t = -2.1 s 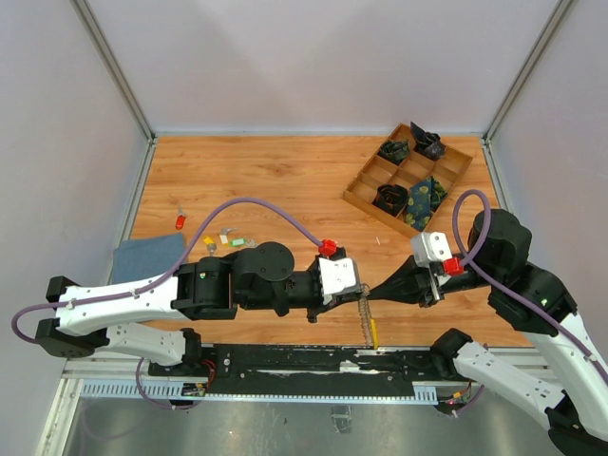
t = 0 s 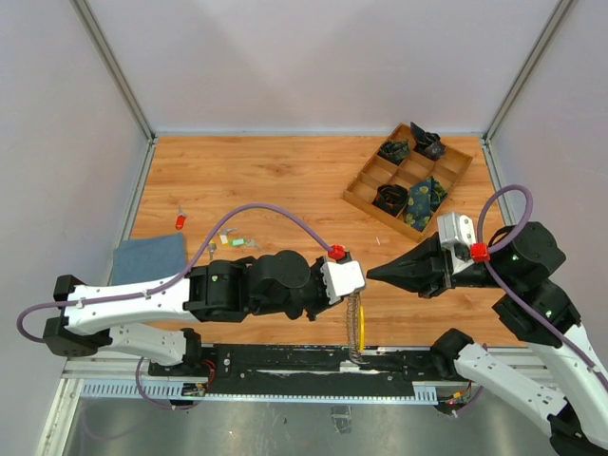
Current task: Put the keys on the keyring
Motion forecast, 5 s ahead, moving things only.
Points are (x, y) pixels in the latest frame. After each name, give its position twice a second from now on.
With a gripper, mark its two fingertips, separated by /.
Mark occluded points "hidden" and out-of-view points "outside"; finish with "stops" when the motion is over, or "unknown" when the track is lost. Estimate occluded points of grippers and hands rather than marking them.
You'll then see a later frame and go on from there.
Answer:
large metal keyring with yellow sleeve: (355, 323) (356, 321) (356, 319) (357, 317) (357, 315) (357, 313) (358, 311) (358, 309) (359, 307) stops
robot's left gripper: (350, 290)/(350, 291) (340, 279)/(340, 280) (332, 275)/(333, 275) (325, 271)/(325, 271) (325, 272)/(325, 272) (319, 272)/(319, 273) (327, 286)/(327, 286) (332, 296)/(332, 297) (336, 299)/(336, 299) stops
robot's right gripper: (366, 270)/(366, 270) (364, 273)/(365, 263) (366, 257)/(371, 244) (363, 273)/(366, 259) (361, 271)/(368, 252) (370, 267)/(381, 249) (369, 297)/(368, 268) (364, 297)/(361, 274) (358, 300)/(353, 284) (353, 299)/(350, 288) (351, 299)/(349, 293)

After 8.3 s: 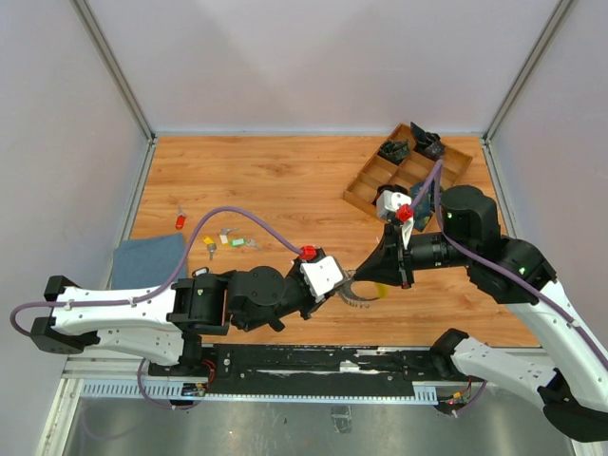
large metal keyring with yellow sleeve: (362, 290) (362, 289) (363, 287) (366, 287) (373, 294) (382, 289) (395, 267) (385, 260) (375, 253) (365, 246) (369, 228)
black-headed key: hidden hidden (338, 276) (338, 279) (342, 287) (344, 292) hidden hidden hidden hidden (358, 243)
robot's left gripper: (338, 274)/(343, 283) (334, 274)/(338, 284) (335, 274)/(339, 283) (334, 265)/(334, 265) (326, 262)/(327, 264) (287, 245)/(288, 246) (278, 242)/(279, 242) (274, 243)/(274, 243) (272, 245)/(274, 246) (276, 246)/(278, 249) (277, 247)/(279, 249)
robot's right gripper: (354, 274)/(354, 274) (354, 274)/(354, 273) (353, 275)/(353, 274) (353, 274)/(353, 274) (373, 256)/(373, 256) (381, 276)/(381, 276) (375, 257)/(375, 257) (370, 258)/(370, 258) (363, 251)/(363, 251) (356, 240)/(356, 239) (369, 232)/(369, 232)

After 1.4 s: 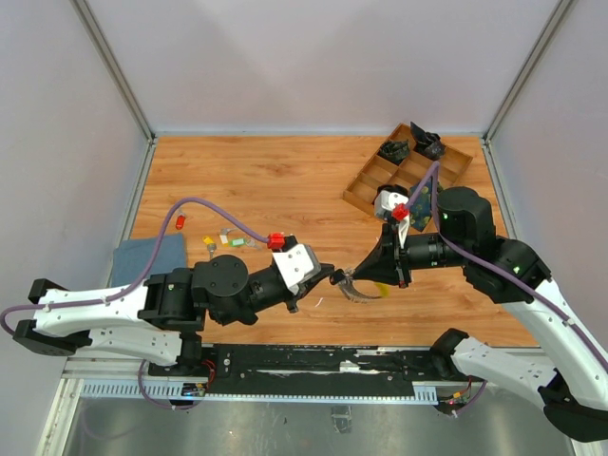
large metal keyring with yellow sleeve: (364, 286) (371, 292) (379, 295) (392, 272) (387, 262) (377, 255) (367, 248) (365, 235) (373, 214) (359, 213) (350, 214)
black-headed key: (337, 277) (341, 285) (344, 292) hidden hidden hidden hidden hidden (355, 245) (346, 253) (343, 256)
robot's left gripper: (335, 268)/(335, 268) (330, 264)/(332, 266) (296, 248)/(297, 249) (280, 243)/(280, 243) (275, 243)/(275, 243) (272, 245)/(273, 245) (276, 247)/(278, 249) (276, 246)/(278, 248) (279, 247)/(282, 249) (293, 256)/(297, 261) (320, 262)/(329, 278)
robot's right gripper: (353, 274)/(353, 274) (361, 266)/(361, 265) (370, 282)/(370, 282) (378, 258)/(378, 258) (370, 256)/(370, 256) (365, 258)/(365, 257) (364, 232)/(364, 232) (367, 234)/(368, 234) (355, 240)/(355, 240) (354, 243)/(354, 243) (348, 249)/(348, 249)

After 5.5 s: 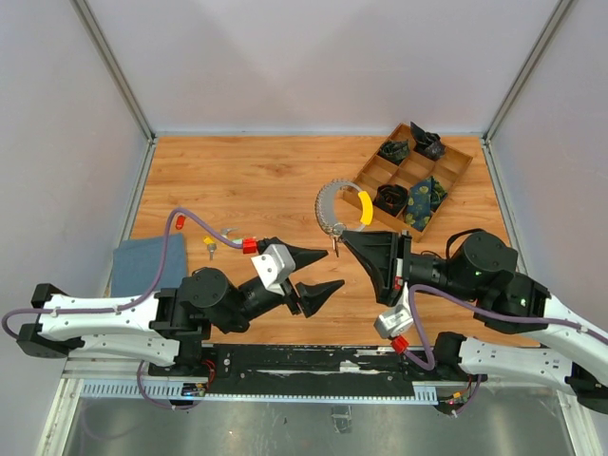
large metal keyring with yellow sleeve: (344, 207) (339, 209) (339, 210) (340, 209) (337, 225) (330, 258) (306, 279) (335, 271) (317, 280) (323, 293) (335, 294)
black-headed key: (336, 247) (330, 246) (325, 241) (322, 242) (320, 246) (319, 251) hidden hidden hidden hidden hidden
robot's left gripper: (328, 253)/(344, 279) (323, 237)/(340, 256) (328, 240)/(329, 241) (328, 246)/(329, 246) (327, 250)/(327, 250) (325, 254)/(326, 255) (309, 242)/(309, 243) (320, 255)/(320, 255) (320, 258)/(320, 258) (316, 263)/(316, 264) (317, 272)/(317, 273)
robot's right gripper: (340, 236)/(340, 236) (336, 235)/(336, 235) (335, 235)/(335, 235) (336, 229)/(336, 229) (332, 230)/(332, 228) (334, 222)/(334, 220) (351, 240)/(358, 225) (371, 233)/(382, 220) (356, 259)/(361, 245) (343, 272)/(344, 257) (335, 273)/(334, 258)

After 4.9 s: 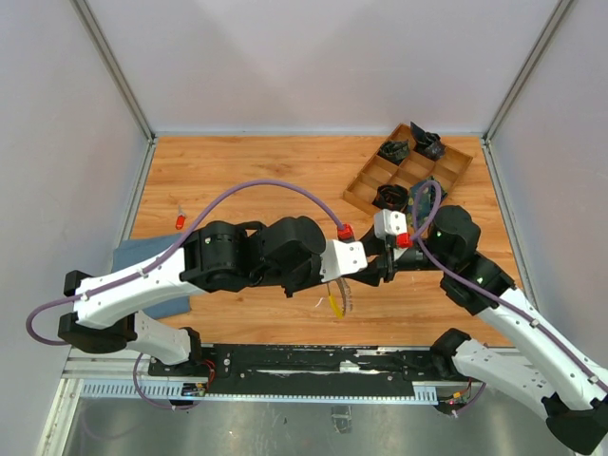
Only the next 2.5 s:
large metal keyring with yellow sleeve: (338, 294) (318, 294) (316, 299) (313, 303) (311, 307) (309, 312)
robot's right gripper: (336, 272)/(335, 257) (328, 279)/(326, 265) (326, 277)/(325, 273) (328, 282)/(326, 273) (332, 278)/(331, 268) (332, 283)/(330, 272)

